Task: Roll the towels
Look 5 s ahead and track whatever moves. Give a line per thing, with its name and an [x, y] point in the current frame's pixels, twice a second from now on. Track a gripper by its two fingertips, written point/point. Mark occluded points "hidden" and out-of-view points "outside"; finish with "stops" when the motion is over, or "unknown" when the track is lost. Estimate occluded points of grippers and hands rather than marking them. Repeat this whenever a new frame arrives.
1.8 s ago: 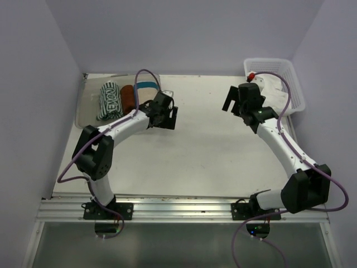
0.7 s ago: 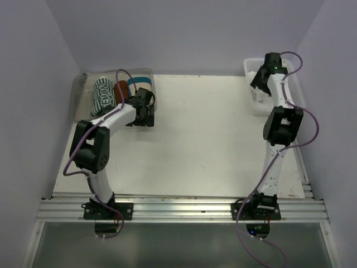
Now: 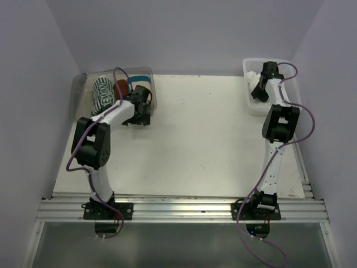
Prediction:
clear grey plastic bin: [113, 94] [113, 94] [113, 93] [112, 90] [111, 87] [109, 85] stops
green striped rolled towel: [103, 97] [103, 97] [103, 95] [102, 92] [100, 88] [100, 86] stops
brown rolled towel: [122, 94] [122, 94] [122, 93] [120, 90] [119, 87] stops
beige and teal rolled towel: [140, 92] [140, 92] [140, 92] [139, 88] [137, 85] stops
white towel: [268, 93] [268, 92] [268, 83] [258, 81] [240, 87] [206, 117] [192, 140] [191, 141] [189, 142] [185, 140] [179, 134]
robot's left gripper: [128, 125]/[143, 125] [125, 136]/[140, 134] [117, 135]/[130, 131] [110, 126]/[122, 121] [107, 123]/[119, 118] [99, 120]/[111, 115] [97, 114]/[110, 109] [128, 125]/[142, 124] [135, 146]/[146, 144] [144, 141]/[144, 141] [122, 117]/[122, 117]
robot's right gripper: [255, 99]/[259, 101] [261, 94]/[261, 94] [278, 59]/[278, 59] [279, 43]/[279, 43] [245, 49]/[245, 49] [185, 100]/[185, 100] [174, 130]/[185, 126] [211, 131]/[224, 131] [214, 132]/[228, 133] [217, 133]/[231, 133] [221, 130]/[234, 131]

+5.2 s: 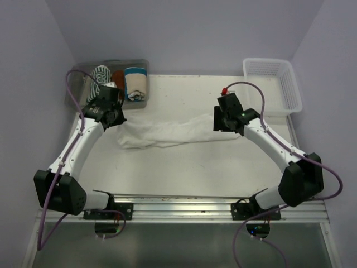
white towel: [176, 132] [176, 132] [176, 132] [177, 129] [174, 117] [174, 104] [180, 110] [183, 137] [179, 149] [176, 160] [177, 153]
robot's left gripper: [120, 121]/[120, 121] [121, 123]/[121, 123] [122, 124]/[122, 124] [122, 124]/[122, 124] [116, 111]/[116, 111] [104, 90]/[104, 90] [89, 83]/[89, 83] [101, 86]/[101, 86] [117, 117]/[133, 114] [121, 149]/[134, 145] [129, 153]/[140, 149]
robot's right gripper: [216, 127]/[227, 127] [204, 118]/[213, 118] [205, 117]/[213, 117] [209, 115]/[209, 115] [222, 87]/[222, 87] [250, 76]/[250, 76] [279, 83]/[279, 83] [275, 104]/[275, 104] [231, 113]/[239, 114] [228, 136]/[234, 136] [223, 143]/[227, 143]

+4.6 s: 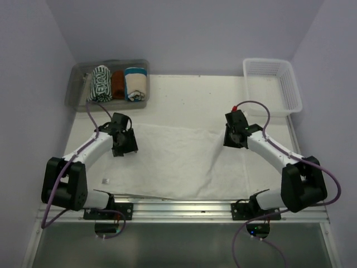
white towel: [175, 162] [177, 151] [178, 145] [178, 145] [178, 145] [178, 145] [178, 145] [180, 143] [181, 143] [181, 142] [181, 137]
robot's left gripper: [124, 154]/[136, 151] [130, 149]/[141, 146] [131, 132]/[142, 127] [116, 166]/[130, 158] [108, 170]/[118, 162] [110, 173]/[115, 167] [114, 167]/[114, 167] [112, 151]/[112, 151] [114, 149]/[114, 149] [115, 147]/[115, 147] [114, 145]/[114, 145]
robot's right gripper: [226, 144]/[231, 144] [222, 136]/[225, 137] [219, 118]/[224, 118] [212, 126]/[218, 126] [213, 135]/[219, 135] [215, 137]/[221, 137] [217, 143]/[224, 144] [236, 149]/[242, 152] [242, 168]/[247, 173] [238, 173]/[244, 178] [243, 167]/[243, 167]

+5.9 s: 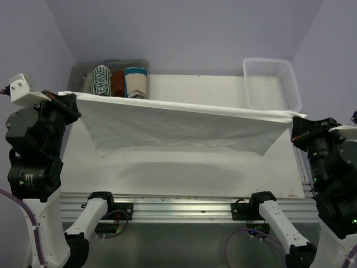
white towel: [181, 126] [178, 154] [178, 159] [177, 151] [175, 143] [176, 146] [177, 149] [177, 151] [178, 153] stops
robot's left gripper: [71, 93]/[71, 93] [69, 109]/[69, 109] [106, 129]/[106, 129] [109, 116]/[109, 116] [107, 110]/[107, 110] [109, 119]/[109, 119] [112, 138]/[112, 138] [116, 150]/[116, 150] [114, 148]/[114, 148] [115, 155]/[115, 155] [112, 155]/[112, 155]
robot's right gripper: [299, 115]/[299, 116] [297, 135]/[298, 135] [257, 132]/[258, 132] [244, 110]/[244, 111] [241, 103]/[242, 104] [243, 119]/[243, 119] [247, 138]/[247, 138] [247, 147]/[247, 147] [251, 148]/[251, 148] [248, 155]/[249, 155] [253, 155]/[253, 156]

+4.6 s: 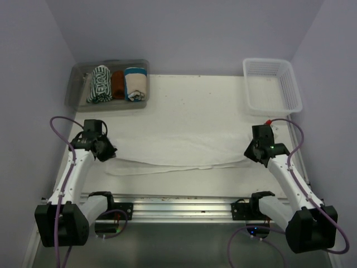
white towel: [178, 154] [178, 154] [179, 154] [179, 155] [179, 155] [188, 153] stops
robot's left gripper: [114, 155]/[114, 155] [112, 155]/[112, 155] [111, 160]/[116, 156] [109, 157]/[120, 149] [122, 154]/[132, 148] [130, 151]/[140, 146] [123, 149]/[129, 146] [118, 165]/[127, 160] [121, 165]/[125, 162] [121, 161]/[123, 159] [121, 165]/[124, 164]
robot's right gripper: [249, 155]/[249, 155] [253, 156]/[253, 156] [250, 160]/[251, 161] [243, 153]/[253, 159] [223, 148]/[229, 150] [233, 147]/[238, 150] [236, 145]/[242, 148] [236, 146]/[242, 149] stops

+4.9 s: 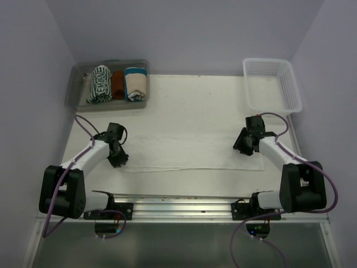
white towel: [190, 152] [190, 152] [190, 152] [190, 152] [190, 152] [189, 152] [188, 151] [186, 151] [182, 151] [175, 153] [171, 155]
robot's left gripper: [120, 165]/[124, 163] [121, 162]/[121, 162] [120, 160]/[120, 160] [131, 153]/[131, 153] [133, 155]/[133, 155] [131, 153]/[131, 153] [130, 153]/[130, 153] [124, 151]/[124, 151] [145, 150]/[145, 150] [133, 155]/[133, 155] [132, 159]/[132, 159]
robot's right gripper: [234, 148]/[240, 151] [234, 148]/[240, 152] [234, 149]/[240, 152] [249, 144]/[256, 149] [255, 147]/[262, 153] [254, 150]/[263, 156] [257, 149]/[257, 149] [241, 133]/[241, 133] [199, 132]/[199, 132] [165, 138]/[165, 138] [153, 144]/[153, 144]

